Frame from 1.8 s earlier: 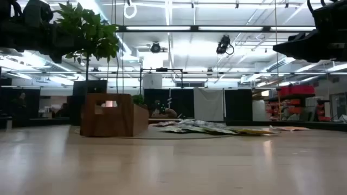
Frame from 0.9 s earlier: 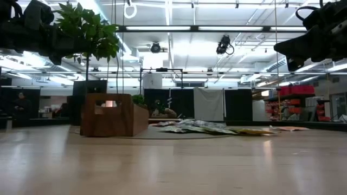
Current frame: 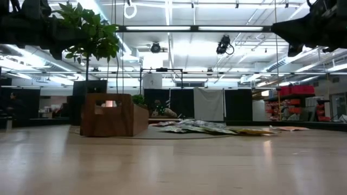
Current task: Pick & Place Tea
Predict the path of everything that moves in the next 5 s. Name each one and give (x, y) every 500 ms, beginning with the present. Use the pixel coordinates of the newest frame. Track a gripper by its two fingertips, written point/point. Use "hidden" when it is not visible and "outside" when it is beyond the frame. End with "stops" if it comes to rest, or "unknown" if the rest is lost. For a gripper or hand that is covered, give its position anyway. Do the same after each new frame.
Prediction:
white and orange tea packet: (290, 128) (290, 128) (290, 128) (290, 128) (290, 128) (290, 128) (289, 128) (287, 128) (285, 127) (257, 86) (229, 45)
robot's left gripper: (90, 36)/(90, 36) (92, 19)/(92, 19) (110, 28)/(111, 25) (112, 31)/(115, 27) (112, 32)/(114, 28) (111, 35)/(113, 30) (110, 35)/(113, 31) (110, 36)/(113, 31) (110, 36)/(113, 31) (112, 33)/(113, 27) (119, 17)/(117, 8)
robot's right gripper: (271, 28)/(269, 31) (269, 19)/(268, 25) (265, 50)/(267, 54) (268, 90)/(275, 89) (277, 118)/(287, 112) (279, 130)/(286, 124) (286, 134)/(292, 129) (286, 134)/(291, 133) (285, 132)/(285, 132) (263, 100)/(263, 100) (229, 41)/(229, 41)

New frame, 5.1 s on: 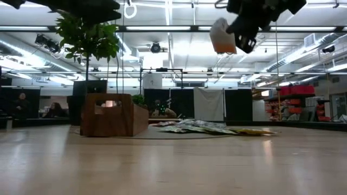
white and orange tea packet: (223, 37) (218, 15) (215, 1) (214, 1) hidden hidden hidden hidden hidden (200, 2) (197, 1)
robot's left gripper: (123, 15)/(121, 7) outside outside outside outside outside outside outside outside outside outside
robot's right gripper: (226, 31)/(226, 31) (224, 7)/(224, 7) outside outside outside outside outside outside outside outside outside

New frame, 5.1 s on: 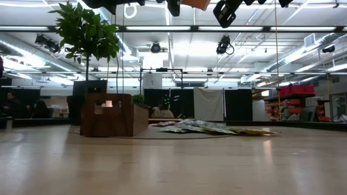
white and orange tea packet: (196, 1) (183, 33) (153, 50) (122, 71) (123, 71) (120, 69) (116, 62) (117, 62) (119, 56) (137, 33) (150, 12)
robot's left gripper: outside (192, 21)/(192, 20) (159, 39)/(159, 39) (124, 60)/(124, 60) (124, 60)/(124, 60) (129, 61)/(130, 61) (121, 48)/(121, 48) (122, 51)/(122, 51) (123, 44)/(123, 44) (130, 23)/(130, 23) outside
robot's right gripper: outside outside/(245, 13) (237, 24)/(233, 32) (228, 16)/(225, 23) (221, 15)/(219, 22) (216, 22)/(214, 28) (186, 23)/(184, 26) (178, 41)/(177, 40) (173, 9)/(170, 10) (174, 15)/(167, 22) (207, 32)/(196, 41)

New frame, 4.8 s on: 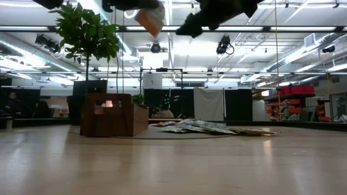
white and orange tea packet: (150, 19) (150, 2) hidden hidden hidden hidden hidden (165, 14) (166, 20) (167, 22) (168, 25)
robot's left gripper: (157, 5)/(157, 5) outside outside outside outside outside outside outside outside outside (172, 7)/(173, 1)
robot's right gripper: (189, 26)/(179, 34) (189, 4)/(181, 12) outside outside outside outside outside (175, 23)/(175, 23) (175, 26)/(175, 26) (178, 30)/(178, 30) (177, 30)/(177, 30)

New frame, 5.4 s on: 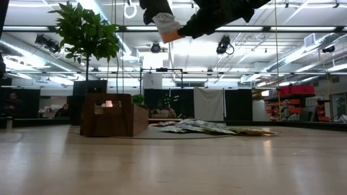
white and orange tea packet: (169, 28) (169, 29) (168, 28) (168, 28) (169, 29) (164, 29) (149, 26) (134, 26) (135, 41) (135, 57) (128, 55)
robot's left gripper: (171, 28)/(173, 19) (165, 6)/outside (166, 21)/(167, 11) (164, 24)/(165, 17) (164, 21)/(164, 21) (160, 22)/(161, 21) (141, 20)/(142, 20) (126, 22)/(126, 22) (124, 48)/(124, 48) (132, 47)/(132, 47) (124, 45)/(124, 45)
robot's right gripper: (178, 33)/(178, 33) (178, 33)/(178, 33) (178, 32)/(178, 32) (178, 33)/(178, 33) (178, 33)/(178, 33) (184, 36)/(181, 38) (201, 52)/(194, 58) (206, 49)/(197, 56) (211, 55)/(202, 60) (215, 52)/(204, 58) (223, 45)/(212, 52)

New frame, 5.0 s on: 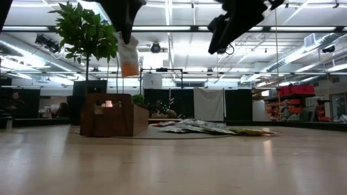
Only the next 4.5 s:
white and orange tea packet: (128, 55) (127, 70) (128, 74) (126, 78) (124, 79) (127, 82) (130, 90) (131, 96) (132, 99) (133, 102)
robot's left gripper: (124, 45)/(124, 45) (124, 60)/(124, 60) (126, 63)/(127, 63) (122, 69)/(123, 69) (117, 69)/(117, 69) (124, 73)/(125, 73) (125, 81)/(126, 81) (133, 87)/(134, 87) (129, 85)/(141, 88) (133, 53)/(147, 53)
robot's right gripper: (223, 45)/(212, 52) (243, 23)/(225, 32) (247, 17)/(228, 27) (245, 15)/(226, 25) (240, 9)/(223, 21) (240, 8)/(223, 21) (240, 9)/(223, 21) (240, 9)/(223, 21) (242, 10)/(224, 23) (236, 33)/(222, 36)

